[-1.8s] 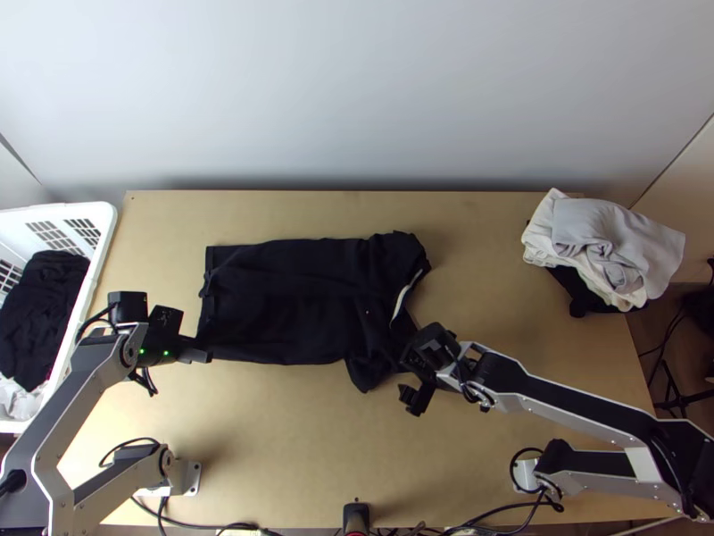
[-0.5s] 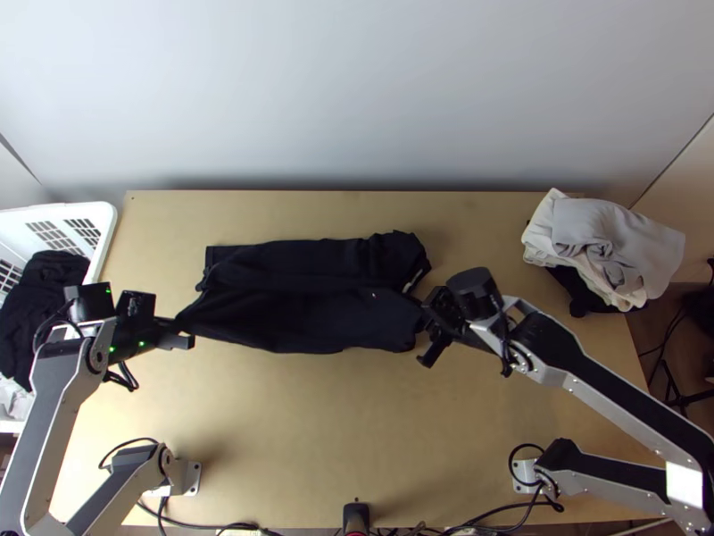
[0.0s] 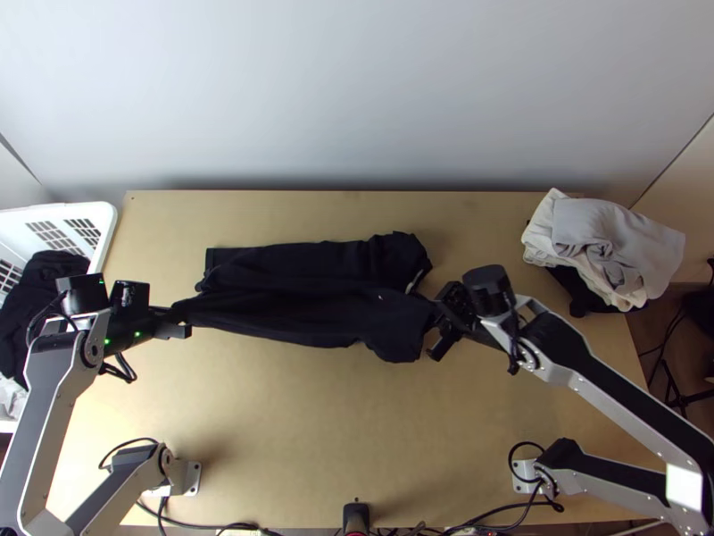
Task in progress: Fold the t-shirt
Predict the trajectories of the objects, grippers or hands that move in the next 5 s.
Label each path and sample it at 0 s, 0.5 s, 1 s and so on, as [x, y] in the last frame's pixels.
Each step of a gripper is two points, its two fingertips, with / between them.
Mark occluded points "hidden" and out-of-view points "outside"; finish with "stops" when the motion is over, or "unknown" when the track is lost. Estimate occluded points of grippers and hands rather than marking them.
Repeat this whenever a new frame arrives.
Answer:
black t-shirt: [317, 293] [321, 297] [324, 299] [324, 299] [324, 299] [324, 299] [324, 302] [324, 310] [325, 315] [325, 308] [325, 298]
robot's left gripper: [179, 313]/[179, 313] [185, 310]/[185, 310] [186, 312]/[186, 312] [190, 319]/[190, 319] [190, 323]/[190, 323] [187, 319]/[187, 319] [183, 321]/[183, 321] [181, 337]/[181, 337] [184, 349]/[184, 349] [186, 315]/[186, 315] [186, 276]/[186, 276]
robot's right gripper: [430, 309]/[430, 309] [409, 311]/[428, 292] [423, 345]/[448, 319] [412, 382]/[432, 357] [401, 377]/[412, 365] [409, 369]/[409, 369] [421, 357]/[421, 357] [428, 369]/[428, 369] [436, 382]/[436, 382] [420, 325]/[420, 325] [406, 264]/[406, 264]

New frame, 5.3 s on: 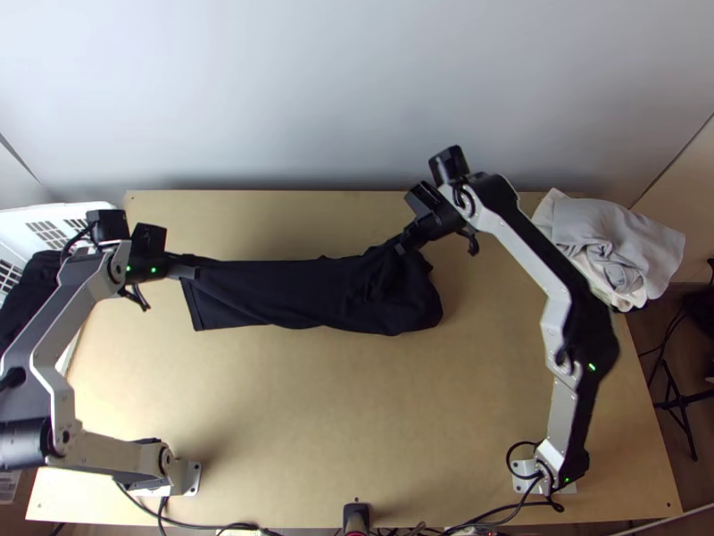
black t-shirt: [326, 291] [324, 285] [327, 287] [327, 287] [327, 287] [328, 287] [330, 287] [334, 280] [344, 275] [363, 278] [371, 282]
robot's left gripper: [187, 262]/[187, 262] [194, 251]/[194, 251] [199, 253]/[210, 255] [185, 263]/[212, 267] [190, 283]/[217, 286] [206, 291]/[224, 294] [224, 281]/[227, 281] [237, 249]/[240, 250] [271, 228]/[273, 229] [333, 236]/[334, 237] [381, 259]/[383, 260]
robot's right gripper: [401, 240]/[401, 240] [403, 234]/[403, 234] [400, 240]/[406, 236] [375, 235]/[404, 218] [348, 276]/[375, 253] [342, 293]/[368, 268] [345, 302]/[369, 279] [346, 310]/[369, 290] [354, 292]/[380, 271] [410, 275]/[441, 255] [442, 289]/[476, 272]

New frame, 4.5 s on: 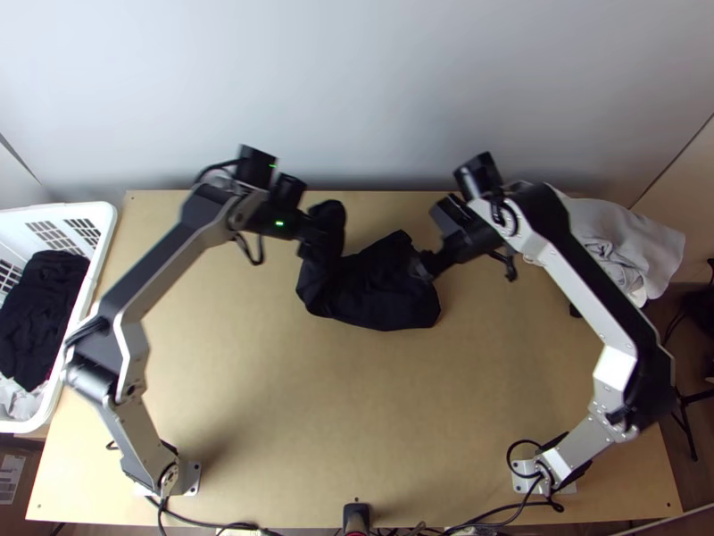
black t-shirt: [363, 278] [371, 282] [376, 285] [376, 285] [376, 285] [376, 285] [376, 285] [376, 284] [376, 283] [382, 274] [411, 250]
robot's left gripper: [333, 236]/[334, 237] [381, 259]/[383, 260] [384, 256]/[408, 268] [318, 264]/[343, 275] [315, 274]/[339, 286] [331, 263]/[356, 274] [327, 270]/[353, 278] [261, 244]/[289, 252] [213, 282]/[243, 290] [204, 293]/[233, 300] [184, 300]/[214, 303]
robot's right gripper: [410, 275]/[441, 255] [442, 289]/[476, 272] [446, 300]/[480, 283] [392, 282]/[422, 261] [373, 310]/[399, 291] [386, 305]/[414, 284] [395, 309]/[421, 276] [362, 323]/[380, 286] [354, 325]/[366, 288] [363, 295]/[364, 292] [380, 249]/[383, 246]

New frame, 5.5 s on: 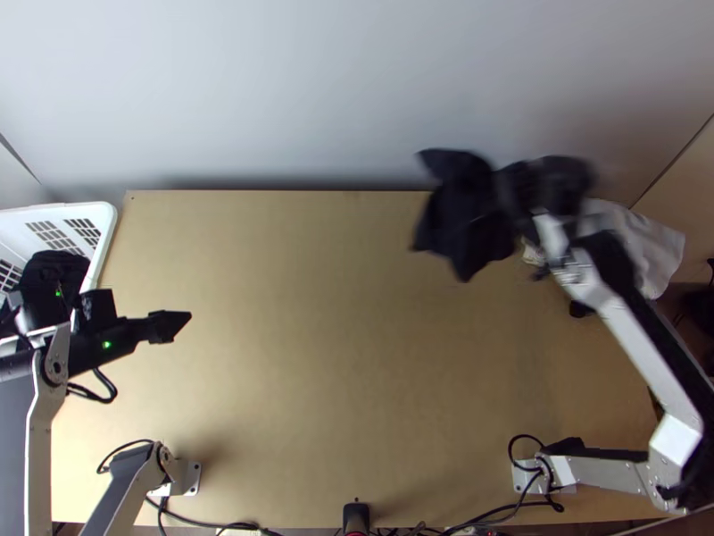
black t-shirt: [471, 212] [641, 193] [703, 231] [679, 231] [639, 234] [623, 241] stops
robot's left gripper: [161, 324]/[191, 318] [159, 342]/[190, 334] [159, 346]/[190, 338] [153, 345]/[186, 338] [149, 351]/[183, 344] [150, 354]/[184, 347] [150, 350]/[183, 343] [150, 354]/[184, 346] [143, 362]/[178, 353] [101, 343]/[145, 333] [80, 346]/[129, 334]
robot's right gripper: [491, 179]/[495, 177] [708, 155]/[712, 156] outside [701, 198]/[705, 199] [619, 202]/[622, 203] [572, 239]/[590, 244] [581, 216]/[616, 223] [569, 218]/[600, 225] [591, 207]/[625, 213] [557, 201]/[597, 200] [523, 293]/[571, 290]

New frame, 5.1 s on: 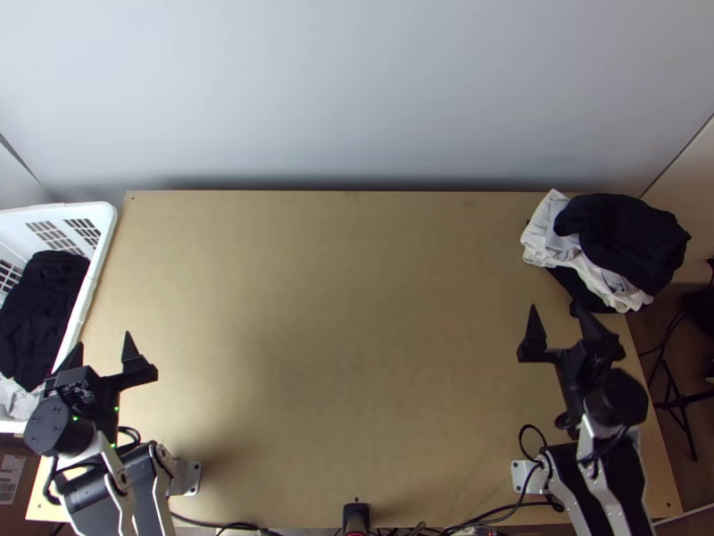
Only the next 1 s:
robot's left gripper: [83, 342]/[132, 332] [125, 331]/[169, 328] [138, 328]/[180, 329]
robot's right gripper: [528, 304]/[576, 303] [525, 324]/[571, 325] [522, 328]/[567, 329]

